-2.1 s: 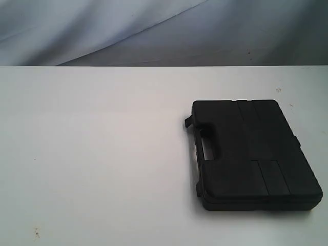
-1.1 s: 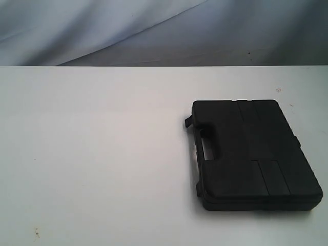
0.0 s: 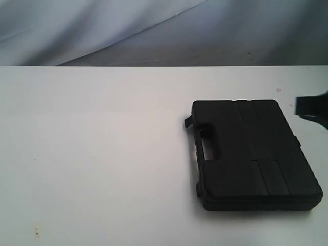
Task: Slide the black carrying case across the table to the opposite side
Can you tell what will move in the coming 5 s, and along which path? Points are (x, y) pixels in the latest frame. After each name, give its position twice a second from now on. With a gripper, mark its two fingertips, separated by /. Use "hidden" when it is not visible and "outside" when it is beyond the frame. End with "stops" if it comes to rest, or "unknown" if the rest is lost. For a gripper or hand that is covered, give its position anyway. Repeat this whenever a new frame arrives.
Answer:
black carrying case: (252, 153) (252, 153) (252, 153) (252, 153) (251, 152) (228, 151) (194, 145) (169, 138) stops
robot's right gripper: (311, 111)/(311, 111) (202, 119)/(202, 119) (192, 137)/(197, 138) (191, 150)/(207, 151) (196, 153)/(203, 153) (186, 152)/(194, 153) (135, 144)/(142, 145) (120, 138)/(127, 139) (120, 139)/(127, 140) (117, 139)/(124, 140) (102, 137)/(128, 143)

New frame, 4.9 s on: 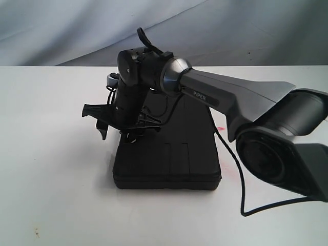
robot's right gripper: (105, 138)/(128, 142) (102, 130)/(129, 135) (117, 98)/(118, 98) (140, 87)/(140, 87) (197, 85)/(197, 85) (300, 102)/(300, 102) outside outside outside stops

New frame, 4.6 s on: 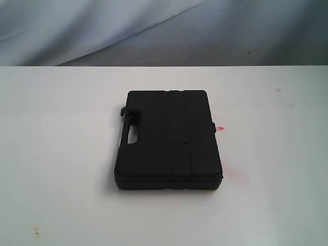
robot's left gripper: outside outside outside outside outside outside outside (20, 64)/(20, 64) (77, 111)/(77, 111) (102, 109)/(102, 109) (131, 117)/(131, 117)

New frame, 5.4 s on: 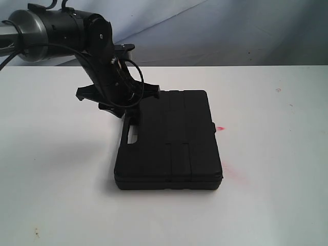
black carrying case: (169, 138) (169, 138) (167, 139) (160, 139) (145, 138) (128, 135) (105, 134) (96, 135) (91, 135) (88, 135) (88, 135)
robot's left gripper: (124, 117)/(141, 117) (124, 131)/(142, 131) (125, 140)/(141, 140) (124, 137)/(131, 138) (99, 138)/(105, 138) (88, 136)/(95, 137) (63, 138)/(70, 138) (57, 138)/(64, 138) (48, 138)/(55, 138) (39, 142)/(57, 143) (33, 127)/(57, 127)

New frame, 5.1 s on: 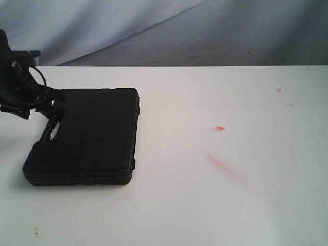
robot's left gripper: (30, 119)/(54, 119) (17, 79)/(18, 79) outside outside outside outside outside stops

